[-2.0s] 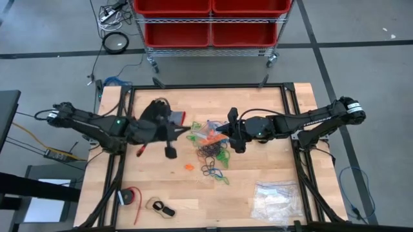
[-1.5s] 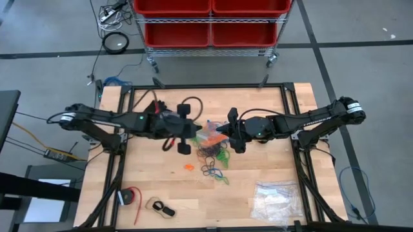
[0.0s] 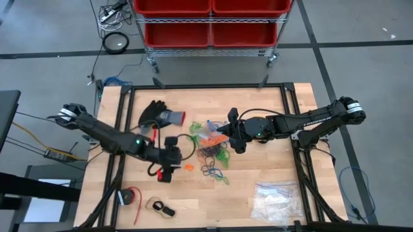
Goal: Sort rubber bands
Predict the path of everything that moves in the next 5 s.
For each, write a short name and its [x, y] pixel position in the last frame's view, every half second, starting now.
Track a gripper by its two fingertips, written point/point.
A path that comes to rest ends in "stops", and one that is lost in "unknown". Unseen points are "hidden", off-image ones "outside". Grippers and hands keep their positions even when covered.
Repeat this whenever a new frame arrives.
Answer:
small clump of orange rubber bands: [189, 167] [189, 167] [192, 168] [197, 152] [202, 137] [206, 126] [207, 133] [208, 140] stops
robot's left gripper: [183, 159]/[181, 168] [184, 164]/[183, 173] [189, 168]/[189, 169] [184, 159]/[184, 159] [188, 124]/[188, 124] [206, 125]/[206, 125] [207, 123]/[207, 131] [188, 120]/[189, 129] [190, 143]/[190, 150] [194, 149]/[193, 156] [196, 148]/[196, 153]

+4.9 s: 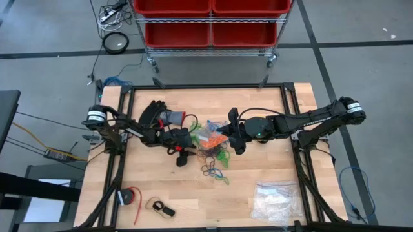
thin orange rubber band: [201, 157] [196, 156] [193, 154] [194, 145] [199, 133] [204, 122] [204, 122] [205, 126] [207, 131] [209, 137] [210, 143]
robot's left gripper: [196, 148]/[196, 154] [195, 152]/[195, 152] [187, 154]/[187, 154] [190, 150]/[190, 150] [197, 126]/[197, 126] [202, 117]/[202, 117] [203, 113]/[203, 113] [204, 126]/[204, 128] [199, 122]/[198, 133] [188, 127]/[189, 137] [188, 135]/[189, 143]

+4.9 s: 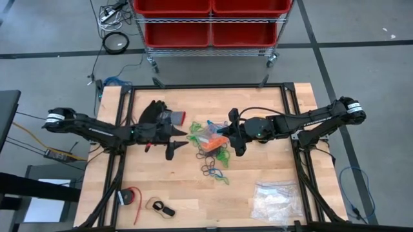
clear zip bag with orange rubber bands: [211, 138] [211, 140] [210, 141] [210, 141] [211, 141] [211, 141] [211, 141] [211, 139] [208, 140] [200, 145] [198, 144]
small clump of orange rubber bands: [209, 146] [209, 147] [208, 148] [208, 149] [208, 149] [208, 149] [208, 150] [207, 145] [203, 144] [192, 152] [188, 150]
thin orange rubber band: [210, 142] [210, 144] [210, 146] [210, 146] [210, 146] [210, 147] [210, 147] [209, 143] [205, 142] [195, 151] [192, 148]
robot's left gripper: [188, 135]/[189, 143] [191, 138]/[191, 146] [192, 141]/[192, 149] [197, 137]/[197, 146] [197, 135]/[197, 142] [201, 138]/[201, 143] [201, 139]/[201, 141] [201, 140]/[201, 140] [198, 145]/[198, 145] [192, 140]/[192, 140] [191, 138]/[191, 138]
robot's right gripper: [217, 132]/[217, 132] [218, 136]/[218, 136] [217, 135]/[217, 135] [217, 135]/[217, 135] [217, 135]/[217, 135] [217, 135]/[217, 135] [217, 135]/[217, 135] [218, 135]/[218, 135] [224, 132]/[224, 129] [221, 138]/[221, 135] [214, 151]/[213, 148]

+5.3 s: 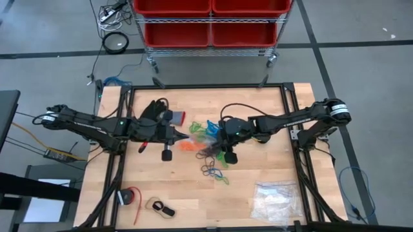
robot's left gripper: [189, 137]/[189, 137] [189, 137]/[189, 137] [188, 137]/[188, 137] [187, 138]/[187, 138] [190, 138]/[190, 138] [194, 140]/[194, 140] [195, 141]/[195, 141] [194, 141]/[194, 141] [194, 141]/[194, 141] stops
robot's right gripper: [212, 150]/[212, 147] [211, 146]/[211, 143] [212, 141]/[212, 140] [221, 138]/[221, 137] [205, 142]/[205, 136] [194, 144]/[193, 138] [195, 144]/[195, 139] stops

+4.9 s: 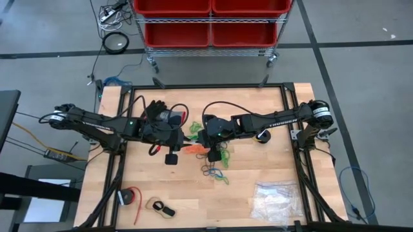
clear zip bag with orange rubber bands: [197, 146] [197, 145] [196, 146] [196, 145] [196, 146] [197, 141] [200, 130] [215, 127] [245, 118] [260, 109] [247, 111]
small clump of orange rubber bands: [192, 149] [192, 149] [191, 149] [189, 148] [189, 148] [189, 142] [193, 129] [209, 124] [234, 119] [254, 110] [240, 115]
thin orange rubber band: [194, 148] [195, 148] [194, 149] [192, 147] [192, 147] [192, 141] [196, 129] [212, 126] [237, 120] [257, 111] [243, 115]
robot's left gripper: [192, 141]/[192, 144] [192, 141]/[192, 141] [192, 141]/[192, 141] [191, 140]/[191, 140] [190, 141]/[190, 141] [190, 131]/[190, 131] [192, 124]/[192, 124] [210, 114]/[210, 114] [236, 103]/[236, 103] [251, 100]/[251, 100] [239, 94]/[241, 98]
robot's right gripper: [196, 141]/[196, 141] [196, 141]/[196, 141] [195, 144]/[194, 142] [202, 144]/[202, 144] [219, 146]/[219, 146] [234, 143]/[234, 143] [238, 154]/[238, 154] [246, 167]/[246, 167] [248, 175]/[248, 175] stops

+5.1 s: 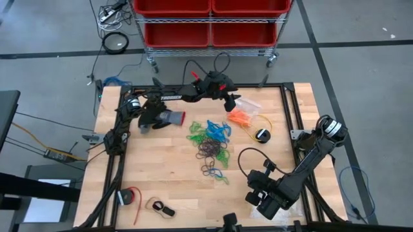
robot's left gripper: [237, 91]/[240, 97] [231, 94]/[231, 102] [201, 112]/[199, 121] [176, 118]/[177, 127] [179, 137]/[178, 145] [180, 139]/[180, 147] [185, 144]/[185, 152] stops
robot's right gripper: [249, 176]/[249, 176] [248, 176]/[248, 176] [241, 164]/[241, 164] [226, 159]/[226, 159] [228, 165]/[228, 165] [234, 174]/[234, 174] [250, 182]/[250, 181] [268, 200]/[270, 196] [276, 203]/[277, 200] [273, 199]/[273, 199] [260, 189]/[260, 189]

